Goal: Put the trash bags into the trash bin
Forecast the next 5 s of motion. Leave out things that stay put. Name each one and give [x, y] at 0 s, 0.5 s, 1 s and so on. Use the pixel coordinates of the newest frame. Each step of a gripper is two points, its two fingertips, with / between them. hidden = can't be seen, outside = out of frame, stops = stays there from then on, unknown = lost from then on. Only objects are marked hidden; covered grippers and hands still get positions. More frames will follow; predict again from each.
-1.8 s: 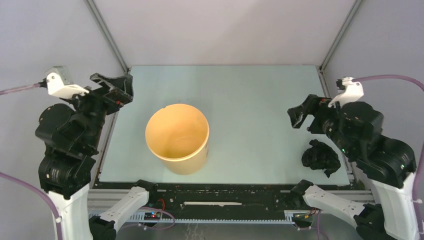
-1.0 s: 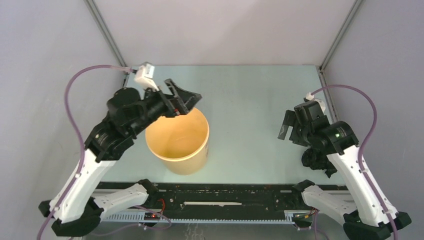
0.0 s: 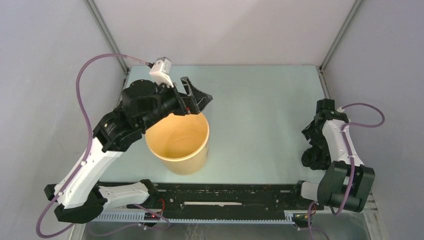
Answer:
black trash bag: [321, 158] [315, 155] [294, 147] [266, 148] [254, 148] [254, 148] [253, 148] [245, 143] [239, 141] stops
robot's left gripper: [192, 97]/[211, 96] [195, 87]/[215, 92] [169, 82]/[191, 87] [181, 91]/[200, 92] [199, 100]/[216, 95] [203, 102]/[220, 98] [201, 104]/[218, 105] [200, 98]/[220, 105] [218, 107]/[236, 113] [240, 117]/[253, 122] [246, 124]/[252, 127]
robot's right gripper: [310, 140]/[325, 154] [297, 144]/[310, 153] [278, 143]/[280, 144] [242, 149]/[249, 149] [252, 139]/[266, 140] [277, 144]/[286, 156] [266, 145]/[272, 156] [259, 143]/[259, 143] [252, 134]/[252, 134] [254, 132]/[254, 132] [256, 133]/[256, 133]

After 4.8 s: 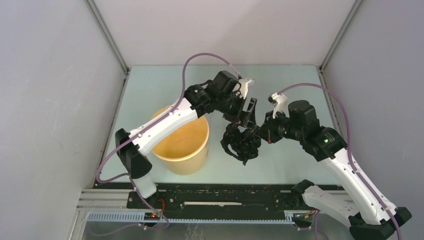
black trash bag: [241, 143] [236, 133] [233, 122] [241, 127] [247, 134] [249, 141] [270, 135] [273, 121] [270, 112] stops
robot's left gripper: [243, 122]/[256, 128] [246, 121]/[246, 121] [244, 101]/[244, 101] [250, 107]/[250, 107] [255, 117]/[255, 117] [256, 117]/[259, 120] [222, 100]/[236, 103] [225, 109]/[235, 105] [241, 110]/[245, 104] [247, 112]/[249, 109] [254, 114]/[255, 112]
robot's right gripper: [255, 133]/[255, 133] [260, 134]/[261, 134] [259, 139]/[276, 142] [261, 122]/[277, 120] [257, 129]/[271, 121] [263, 128]/[263, 128] [269, 111]/[269, 111] [275, 86]/[275, 86] [272, 73]/[272, 73] stops

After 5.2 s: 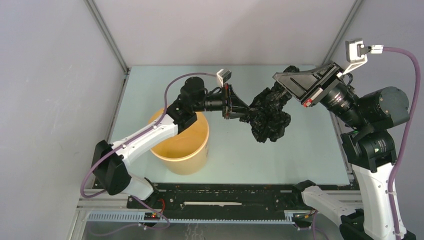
black trash bag: [270, 111] [252, 116] [249, 114] [250, 128] [249, 113] [254, 123] [258, 97] [267, 115] [266, 88] [261, 93] [253, 116]
robot's left gripper: [255, 112]/[255, 112] [227, 102]/[227, 102] [245, 65]/[245, 65] [225, 84]/[225, 84] [239, 59]/[239, 59] [227, 111]/[227, 111] [226, 41]/[226, 41] [232, 116]/[232, 116] [196, 29]/[196, 29] [230, 115]/[230, 115] [240, 106]/[240, 106]
robot's right gripper: [275, 72]/[275, 72] [277, 120]/[277, 120] [276, 98]/[276, 98] [269, 116]/[269, 116] [276, 77]/[276, 77] [261, 142]/[261, 142] [289, 43]/[289, 43] [267, 143]/[267, 143] [299, 64]/[299, 64] [274, 123]/[274, 123] [266, 136]/[279, 139]

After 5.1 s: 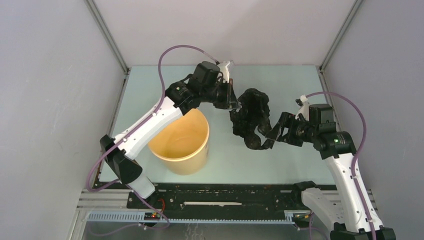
black trash bag: [252, 117] [258, 125] [259, 105] [269, 49] [259, 97] [280, 52] [267, 88] [273, 53] [264, 105] [263, 84] [252, 109]
robot's left gripper: [240, 106]/[240, 106] [243, 107]/[243, 107] [239, 91]/[239, 91] [224, 69]/[224, 69] [239, 76]/[239, 76] [236, 84]/[236, 84] [246, 58]/[246, 58] [231, 93]/[231, 93] [245, 63]/[245, 63] [227, 82]/[227, 82] [223, 68]/[223, 68]
robot's right gripper: [266, 136]/[279, 139] [263, 131]/[275, 134] [267, 106]/[267, 106] [281, 82]/[281, 82] [273, 90]/[273, 90] [274, 94]/[274, 94] [289, 69]/[289, 69] [277, 107]/[277, 107] [284, 77]/[284, 77] [280, 113]/[280, 113] [280, 99]/[280, 99]

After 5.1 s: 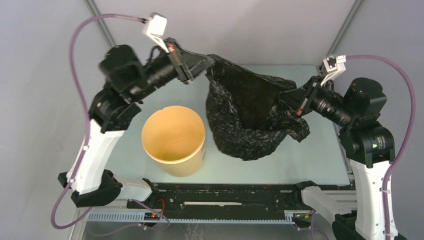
black trash bag: [250, 112] [207, 111] [169, 110] [179, 114] [176, 112] [176, 117] [176, 127] [178, 131] [179, 132] [181, 132] [189, 129]
robot's left gripper: [214, 58]/[214, 58] [150, 48]/[150, 48] [112, 64]/[112, 64] [143, 66]/[143, 66] [141, 64]/[141, 64] [142, 80]/[142, 80] [147, 92]/[147, 92] [146, 108]/[146, 108] [143, 122]/[143, 122] [152, 129]/[152, 129] [168, 121]/[168, 121]
robot's right gripper: [277, 93]/[277, 93] [240, 86]/[240, 86] [199, 90]/[199, 90] [211, 110]/[214, 113] [214, 130]/[223, 126] [201, 113]/[206, 111] [195, 125]/[195, 125] [189, 126]/[195, 129] [202, 129]/[212, 131] [199, 130]/[204, 130] [214, 123]/[214, 123]

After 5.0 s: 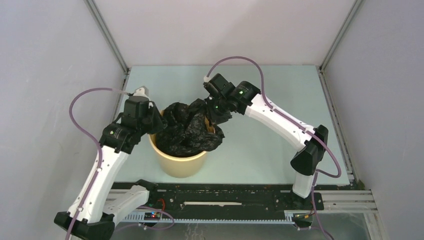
black trash bag: [187, 129] [215, 119] [217, 121] [217, 121] [216, 121] [215, 121] [215, 121] [215, 123] [217, 128] [215, 135] [218, 133]
yellow trash bin: [180, 142] [211, 127] [214, 131] stops
robot's left gripper: [166, 122]/[166, 122] [188, 109]/[188, 109] [177, 107]/[179, 106] [170, 117]/[184, 108] [184, 118]/[188, 115] [181, 117]/[181, 117] [180, 120]/[180, 120] [166, 124]/[166, 124] [168, 141]/[168, 141] [174, 138]/[175, 138] [158, 140]/[173, 135]
robot's right gripper: [213, 123]/[213, 123] [241, 113]/[241, 113] [241, 114]/[255, 110] [250, 121]/[267, 121] [241, 126]/[253, 134] [237, 130]/[249, 138] [238, 135]/[248, 138] [247, 136]/[247, 136] [252, 152]/[252, 152] [250, 146]/[253, 146] [254, 143]/[263, 133]

